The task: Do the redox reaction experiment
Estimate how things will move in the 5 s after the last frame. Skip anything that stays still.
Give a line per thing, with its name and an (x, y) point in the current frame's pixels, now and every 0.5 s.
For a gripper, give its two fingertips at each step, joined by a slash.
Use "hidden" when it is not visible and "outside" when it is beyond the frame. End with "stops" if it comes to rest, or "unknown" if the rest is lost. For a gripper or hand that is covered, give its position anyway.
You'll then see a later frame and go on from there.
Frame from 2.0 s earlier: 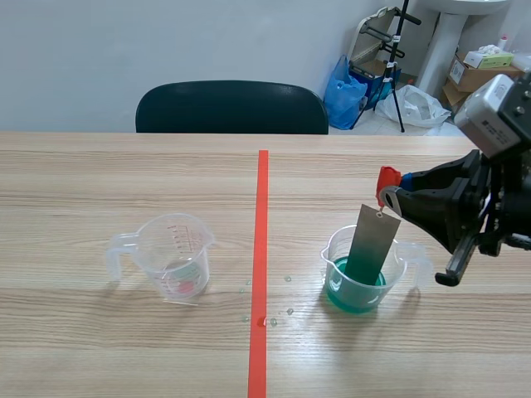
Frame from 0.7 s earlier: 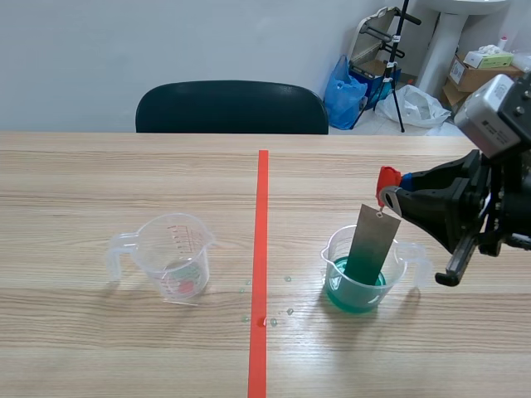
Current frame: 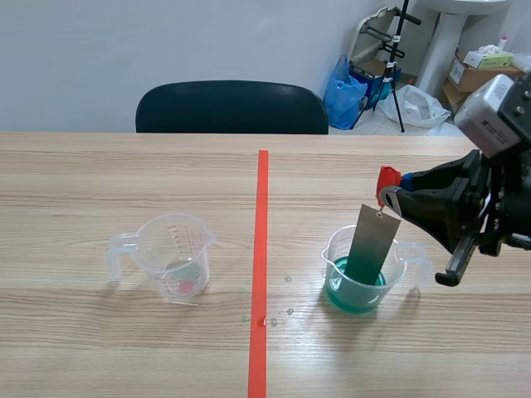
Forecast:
metal plate with red handle: (373, 235) (373, 235) (373, 235) (373, 235) (372, 232) (370, 225) (372, 214) (387, 191) (388, 176) (394, 167) (403, 153)
robot's right gripper: (394, 189)/(395, 188) (394, 189)/(395, 188) (394, 189)/(395, 188) (394, 189)/(395, 188) (394, 189)/(395, 188) (394, 188)/(395, 186) (392, 168)/(393, 166) (415, 136)/(416, 134) (414, 118)/(415, 117) (425, 98)/(427, 97) (435, 89)/(437, 87)

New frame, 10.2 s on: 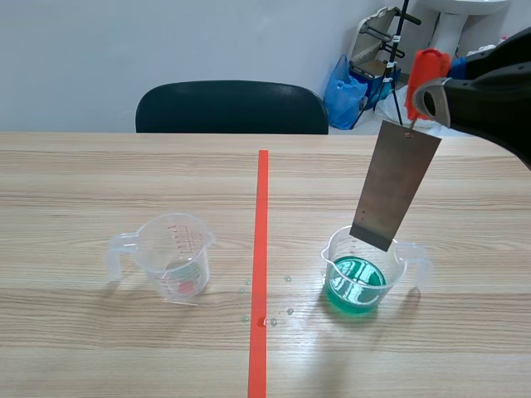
robot's left gripper: outside outside (103, 240)/(103, 240) (271, 190)/(271, 190) (334, 195)/(334, 195) (339, 193)/(339, 193) (244, 187)/(244, 187) (30, 245)/(30, 245) outside outside outside

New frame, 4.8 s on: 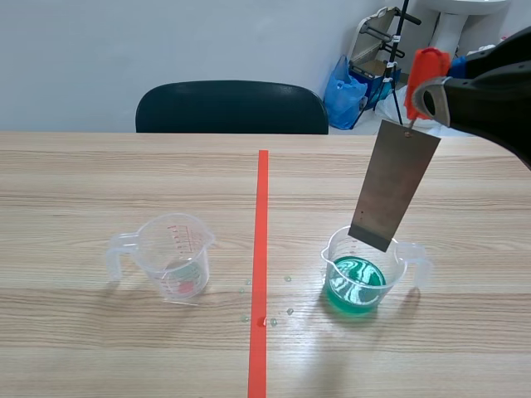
metal plate with red handle: (399, 159) (399, 159) (399, 159) (399, 159) (399, 159) (399, 159) (399, 159) (399, 159) (394, 158) (358, 145) (284, 118)
robot's right gripper: (434, 91)/(435, 89) (434, 91)/(435, 89) (434, 91)/(435, 89) (434, 91)/(435, 89) (434, 91)/(435, 89) (434, 91)/(435, 89) (434, 91)/(435, 89) (434, 91)/(435, 89) (434, 91)/(435, 89) (391, 78)/(392, 76) (305, 36)/(306, 34)

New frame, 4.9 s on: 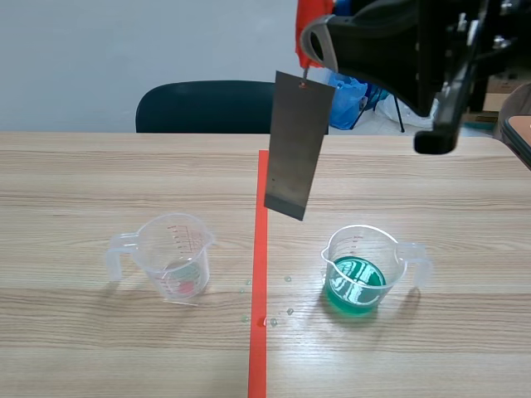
metal plate with red handle: (300, 117) (223, 121) (155, 143) (145, 152) stops
robot's right gripper: (323, 34)/(324, 33) (234, 49)/(236, 48) (153, 77)/(154, 76) (137, 86)/(138, 85) stops

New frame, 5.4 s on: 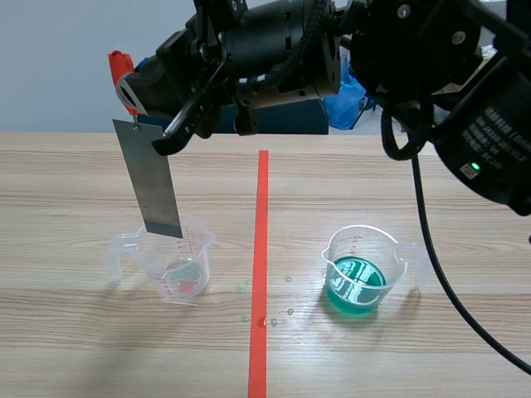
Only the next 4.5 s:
metal plate with red handle: (144, 153) (143, 148) (153, 184) (163, 207) (168, 216) (163, 220) (162, 237) (162, 245) (162, 250) (162, 250)
robot's right gripper: (137, 86)/(139, 85) (137, 83)/(138, 81) (147, 129)/(148, 128) (159, 161)/(160, 160) (161, 165)/(161, 164) (152, 176)/(153, 175) (151, 202)/(163, 170) (148, 228)/(173, 155) stops

